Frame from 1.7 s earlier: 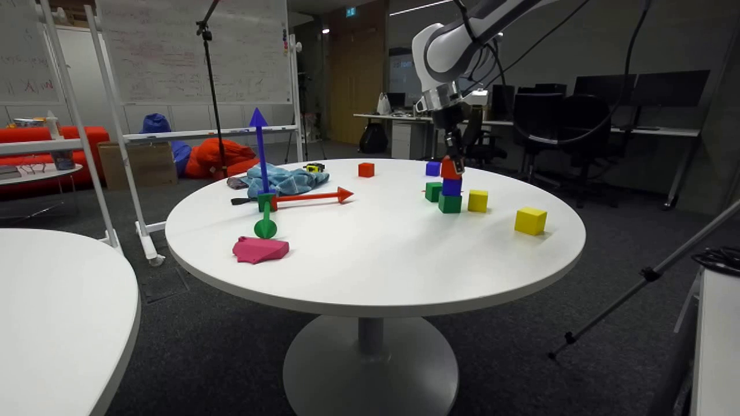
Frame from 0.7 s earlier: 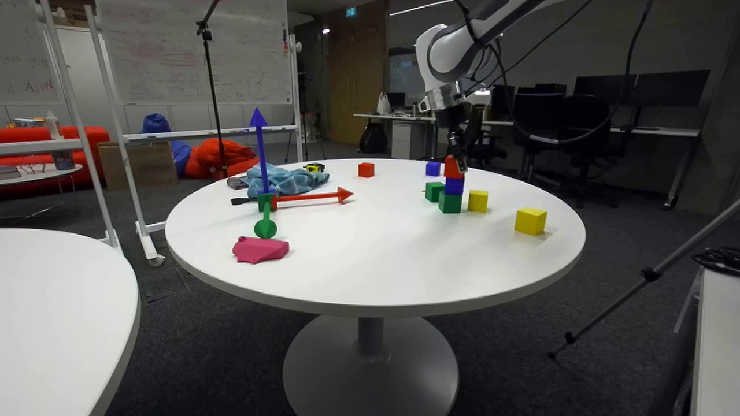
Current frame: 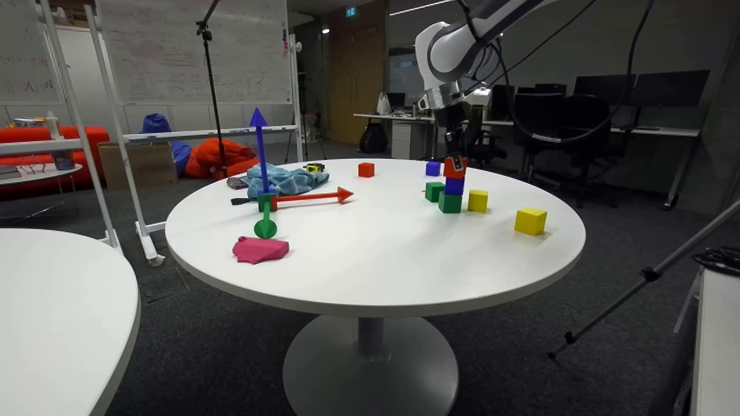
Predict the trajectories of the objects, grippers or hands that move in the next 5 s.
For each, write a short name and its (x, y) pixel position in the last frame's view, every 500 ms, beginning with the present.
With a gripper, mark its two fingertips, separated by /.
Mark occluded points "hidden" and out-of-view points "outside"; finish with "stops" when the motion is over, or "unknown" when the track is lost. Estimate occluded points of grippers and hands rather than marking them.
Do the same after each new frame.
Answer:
gripper: (463, 160)/(459, 170) (482, 149)/(474, 160) (514, 161)/(502, 169) (531, 179)/(516, 185) (535, 199)/(521, 207) (534, 208)/(521, 218) (537, 205)/(524, 217) (541, 203)/(527, 217) (541, 208)/(527, 222) (535, 215)/(527, 223) (535, 214)/(527, 222)

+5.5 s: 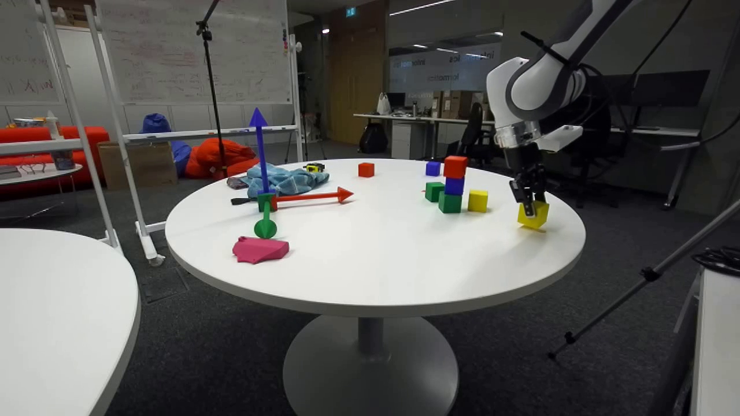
yellow cube: (533, 214) (548, 201) (548, 179) (529, 150) (525, 147) (525, 147) (514, 133) (503, 118) (491, 105) (483, 107) (474, 110)
gripper: (539, 208)/(531, 216) (555, 197)/(545, 204) (558, 176)/(546, 182) (536, 144)/(525, 151) (533, 143)/(522, 150) (533, 143)/(522, 150) (525, 129)/(515, 136) (516, 108)/(507, 115) (498, 101)/(489, 108) (487, 104)/(480, 112) (481, 103)/(475, 111)

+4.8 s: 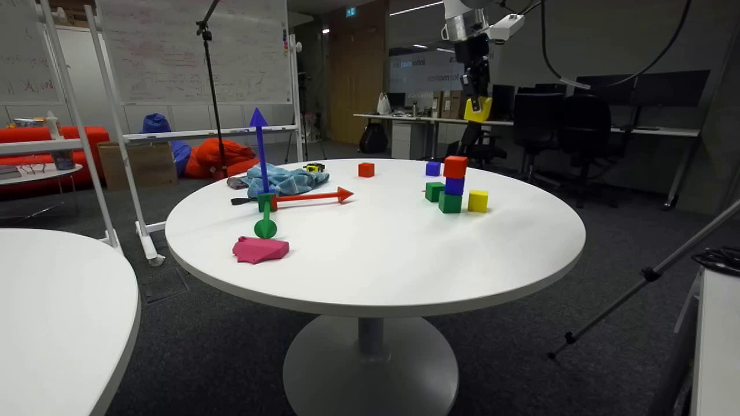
yellow cube: (478, 109) (468, 113) (461, 124) (461, 127) (461, 135) (462, 143) (462, 146) stops
gripper: (484, 104)/(477, 112) (474, 108)/(468, 115) (467, 120)/(463, 125) (467, 124)/(463, 127) (467, 132)/(463, 136) (467, 140)/(463, 144) (467, 144)/(464, 147) (468, 140)/(462, 145) (470, 131)/(463, 137) (492, 99)/(480, 102) (492, 101)/(480, 104)

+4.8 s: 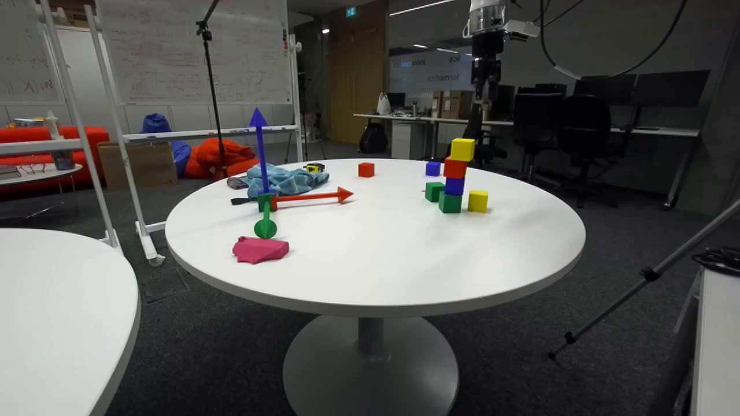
gripper: (492, 100)/(480, 103) (492, 101)/(480, 104) (491, 107)/(478, 110) (500, 144)/(486, 145) (501, 158)/(491, 160) (505, 169)/(504, 172) (490, 173)/(490, 171) (488, 173)/(488, 171) (489, 173)/(489, 171) (496, 176)/(499, 178) (493, 180)/(497, 182)

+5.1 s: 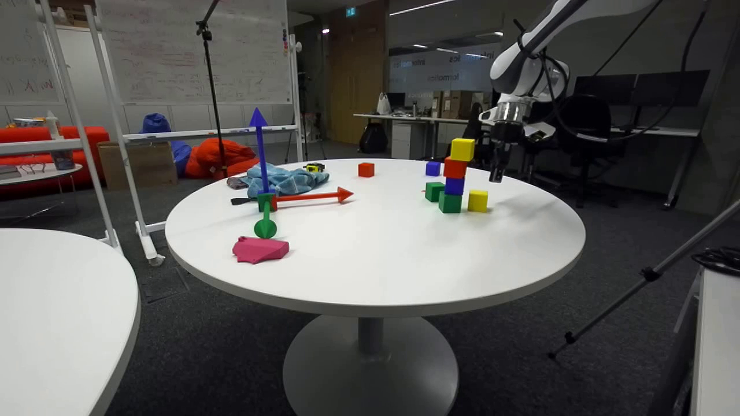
gripper: (492, 182)/(497, 183) (487, 190)/(494, 191) (483, 189)/(492, 190) (478, 186)/(488, 186) (475, 189)/(485, 188) (475, 190)/(485, 189) (475, 195)/(484, 193) (476, 202)/(486, 200) (476, 207)/(483, 206) (477, 205)/(483, 205) (487, 200)/(493, 199)

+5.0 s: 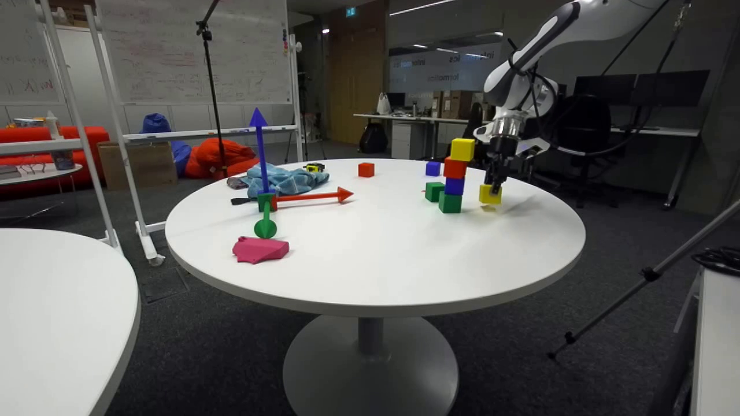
yellow cube: (490, 194) (506, 172) (509, 146) (498, 139) (517, 186) (563, 215) hidden hidden hidden hidden hidden
gripper: (487, 200)/(493, 199) (504, 178)/(510, 178) (508, 145)/(514, 146) (491, 127)/(499, 129) (487, 125)/(495, 127) (486, 125)/(494, 127) (486, 125)/(494, 127) (486, 125)/(494, 127) (482, 125)/(490, 127) (477, 126)/(486, 128) (476, 126)/(488, 129)

